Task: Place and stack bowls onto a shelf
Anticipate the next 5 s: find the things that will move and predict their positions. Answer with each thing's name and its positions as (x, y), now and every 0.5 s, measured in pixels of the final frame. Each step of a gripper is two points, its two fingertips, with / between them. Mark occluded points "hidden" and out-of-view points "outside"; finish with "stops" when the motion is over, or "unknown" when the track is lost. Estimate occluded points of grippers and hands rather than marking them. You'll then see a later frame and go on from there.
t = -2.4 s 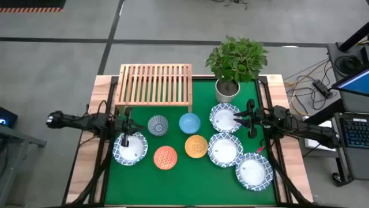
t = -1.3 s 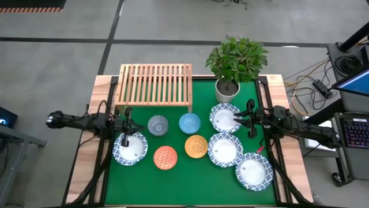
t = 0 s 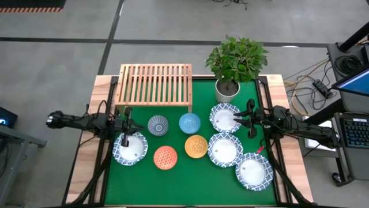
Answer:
robot's left gripper: (145, 128)/(145, 128) (145, 128)/(145, 128) (145, 128)/(145, 128) (145, 128)/(145, 128) (145, 128)/(145, 128) (145, 128)/(145, 128) (145, 128)/(145, 128) (145, 128)/(145, 128) (134, 119)/(134, 119) (124, 112)/(124, 112) (142, 112)/(142, 112)
robot's right gripper: (232, 120)/(232, 116) (232, 120)/(232, 116) (232, 120)/(232, 116) (232, 120)/(232, 116) (232, 120)/(232, 116) (232, 120)/(232, 116) (232, 120)/(232, 116) (232, 120)/(232, 116) (234, 118)/(233, 115) (237, 120)/(235, 117) (222, 124)/(221, 120)

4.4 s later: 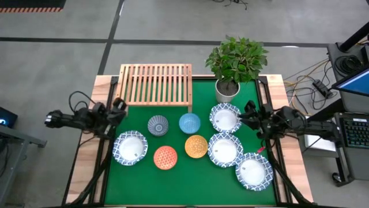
robot's left gripper: (126, 113)/(126, 113) (138, 114)/(138, 114) (144, 118)/(144, 118) (150, 127)/(150, 127) (149, 122)/(149, 122) (149, 121)/(149, 121) (150, 121)/(150, 121) (152, 122)/(152, 122) stops
robot's right gripper: (237, 120)/(235, 117) (226, 119)/(225, 115) (204, 135)/(203, 131) (190, 137)/(190, 133) (182, 133)/(182, 129) (181, 129)/(181, 126) (180, 128)/(180, 125) (176, 127)/(177, 124) (172, 126)/(173, 123) (172, 126)/(172, 123) (168, 125)/(168, 121)

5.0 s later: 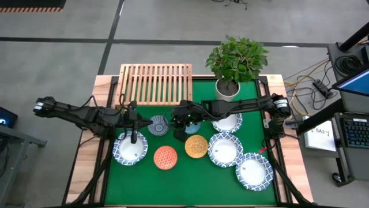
light blue bowl: (190, 123) (190, 123) (190, 123) (190, 123) (190, 123) (189, 123) (185, 123) (176, 124) (171, 105) (173, 85) (173, 82)
robot's left gripper: (153, 122)/(153, 122) (153, 122)/(153, 122) (153, 122)/(153, 122) (153, 122)/(153, 122) (153, 122)/(153, 122) (153, 122)/(153, 122) (153, 122)/(153, 122) (153, 122)/(153, 122) (148, 125)/(148, 125) (144, 122)/(144, 122) (144, 122)/(144, 122)
robot's right gripper: (168, 125)/(168, 121) (169, 136)/(169, 132) (173, 132)/(174, 128) (177, 136)/(178, 128) (182, 133)/(183, 127) (182, 131)/(182, 131) (181, 131)/(181, 131) (176, 138)/(176, 138) (167, 119)/(167, 119) (169, 94)/(169, 93) (169, 92)/(170, 92)

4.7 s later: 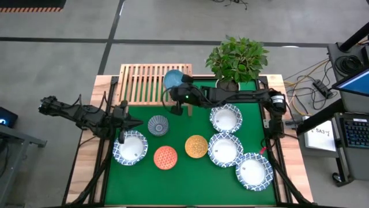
blue-rimmed white plate: (130, 148) (130, 148) (130, 148) (130, 148) (130, 148) (130, 148) (130, 148) (133, 149) (136, 150) (139, 151) (141, 107)
robot's left gripper: (144, 122)/(144, 122) (144, 122)/(144, 122) (144, 123)/(144, 123) (149, 126)/(149, 126) (153, 150)/(153, 150) (137, 168)/(138, 168) (131, 166)/(131, 169) (132, 161)/(133, 167) (133, 166)/(133, 166) (135, 164)/(135, 164) (145, 123)/(145, 123)
robot's right gripper: (170, 91)/(170, 91) (169, 92)/(169, 91) (167, 94)/(169, 87) (180, 114)/(181, 108) (195, 143)/(195, 140) (203, 139)/(203, 137) stops

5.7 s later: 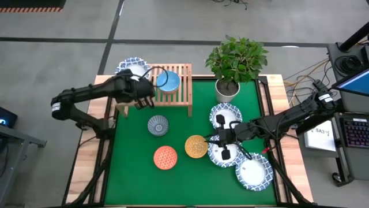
yellow bowl: (196, 147) (196, 147) (196, 147) (196, 147) (196, 147) (196, 147) (196, 147) (196, 147) (194, 142) (187, 120) (179, 98)
robot's left gripper: (137, 87)/(137, 87) (138, 88)/(138, 88) (137, 86)/(140, 91) (139, 91)/(143, 97) (155, 122)/(156, 129) (149, 125)/(150, 132) stops
robot's right gripper: (204, 141)/(203, 139) (204, 141)/(203, 139) (203, 139)/(203, 136) (202, 135)/(202, 133) (196, 139)/(197, 137) (195, 154)/(196, 152) (194, 160)/(195, 158) (195, 160)/(195, 158) (195, 159)/(195, 158) (183, 152)/(183, 151) (173, 122)/(173, 122)

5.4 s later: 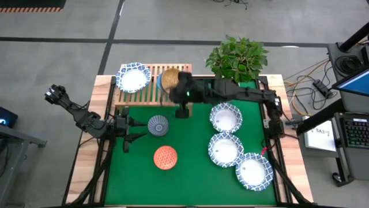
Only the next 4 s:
robot's left gripper: (147, 125)/(147, 132) (147, 125)/(147, 132) (147, 125)/(147, 132) (147, 125)/(147, 132) (146, 125)/(147, 132) (147, 125)/(147, 132) (149, 128)/(150, 135) (154, 132)/(155, 139) (153, 130)/(153, 137)
robot's right gripper: (170, 94)/(170, 93) (168, 88)/(168, 88) (167, 90)/(167, 90) (167, 90)/(167, 87) (163, 90)/(164, 87) (152, 100)/(152, 98) (148, 113)/(148, 112) (151, 126)/(150, 125) (156, 90)/(156, 89)

